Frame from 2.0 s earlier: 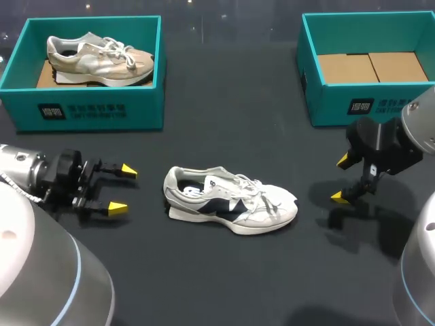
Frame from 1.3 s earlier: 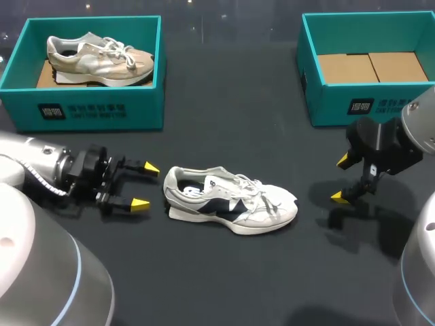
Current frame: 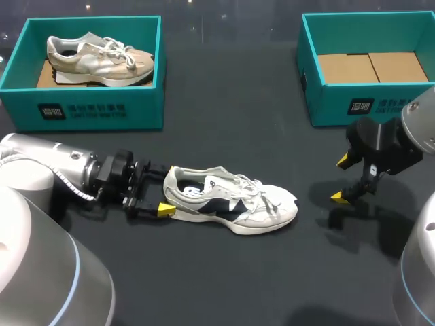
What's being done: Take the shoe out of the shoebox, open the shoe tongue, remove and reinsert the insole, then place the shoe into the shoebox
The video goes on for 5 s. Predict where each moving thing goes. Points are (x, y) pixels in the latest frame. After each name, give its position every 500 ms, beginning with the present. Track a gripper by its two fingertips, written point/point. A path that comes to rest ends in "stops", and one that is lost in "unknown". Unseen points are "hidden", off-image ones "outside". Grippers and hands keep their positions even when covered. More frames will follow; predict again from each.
robot's left gripper: (183, 181)/(175, 209) (190, 183)/(182, 212) (196, 186)/(189, 215) (198, 187)/(192, 215) stops
robot's right gripper: (334, 201)/(339, 171) (334, 201)/(339, 171) (334, 201)/(339, 171) (334, 201)/(339, 171) (334, 201)/(339, 171) (334, 201)/(339, 171) (330, 195)/(337, 167) (300, 181)/(324, 160) (279, 180)/(310, 164) (246, 178)/(283, 166) (219, 175)/(260, 170)

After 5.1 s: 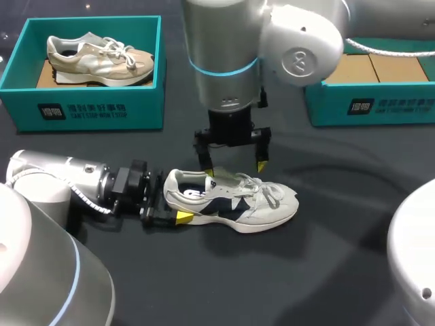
robot's right gripper: (214, 176)/(255, 170) (203, 180)/(242, 176) (202, 183)/(239, 177) (204, 193)/(239, 183) (213, 198)/(240, 187) (223, 192)/(241, 185) (238, 186)/(243, 184) (251, 187)/(253, 187) (257, 188)/(258, 188) (272, 188)/(274, 188) (277, 194)/(278, 194)

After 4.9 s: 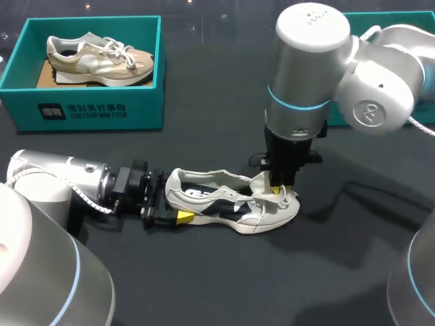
robot's right gripper: (277, 192)/(278, 192) (275, 197)/(293, 198) (275, 194)/(307, 197) (270, 180)/(302, 175) (241, 161)/(250, 155) (224, 169)/(225, 169) (204, 179)/(204, 179) (198, 188)/(198, 188) (196, 189)/(196, 189) (198, 193)/(198, 192) (205, 199)/(205, 199)

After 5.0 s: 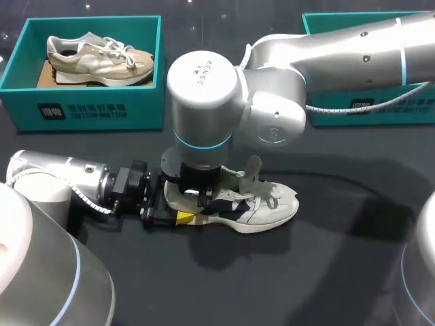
black insole: (231, 202) (231, 202) (231, 202) (231, 202) (231, 202) (231, 199) (231, 195) (224, 193) (217, 191) (214, 188) (213, 187)
robot's right gripper: (205, 199)/(205, 199) (214, 204)/(215, 194) (219, 205)/(222, 191) (222, 205)/(223, 201) (221, 206)/(221, 205) (226, 198)/(226, 197) (228, 189)/(228, 188) (224, 188)/(223, 187) (206, 185)/(205, 184) (210, 188)/(207, 177) (207, 184)/(205, 173)

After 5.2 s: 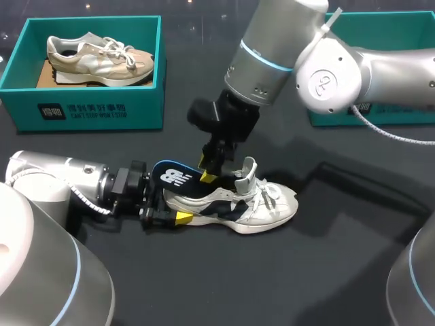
black insole: (213, 187) (213, 187) (214, 188) (206, 185) (193, 180) (177, 154) (181, 141) (212, 124) (238, 120) (264, 117) (285, 115)
robot's right gripper: (204, 183)/(202, 172) (199, 187)/(197, 176) (193, 190)/(192, 181) (184, 188)/(184, 187) (174, 185)/(174, 183) (154, 150)/(154, 149) (160, 136)/(160, 134) (190, 113)/(190, 111) (221, 91)/(222, 89) (257, 90)/(257, 88) (271, 101)/(270, 100)

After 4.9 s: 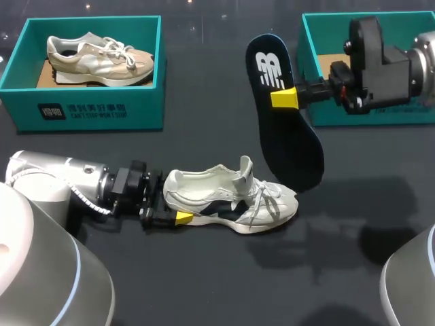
black insole: (285, 114) (283, 127) (287, 137) (290, 142) stops
robot's left gripper: (196, 189)/(192, 216) (196, 189)/(192, 216) (196, 189)/(192, 216) (196, 189)/(192, 216) (192, 189)/(188, 218) (179, 191)/(175, 220) (168, 189)/(162, 221) (163, 192)/(157, 223) (163, 184)/(157, 215) (167, 170)/(164, 202) (169, 163)/(166, 194)
robot's right gripper: (270, 101)/(270, 99) (268, 113)/(268, 112) (274, 121)/(274, 120) (278, 131)/(277, 130) stops

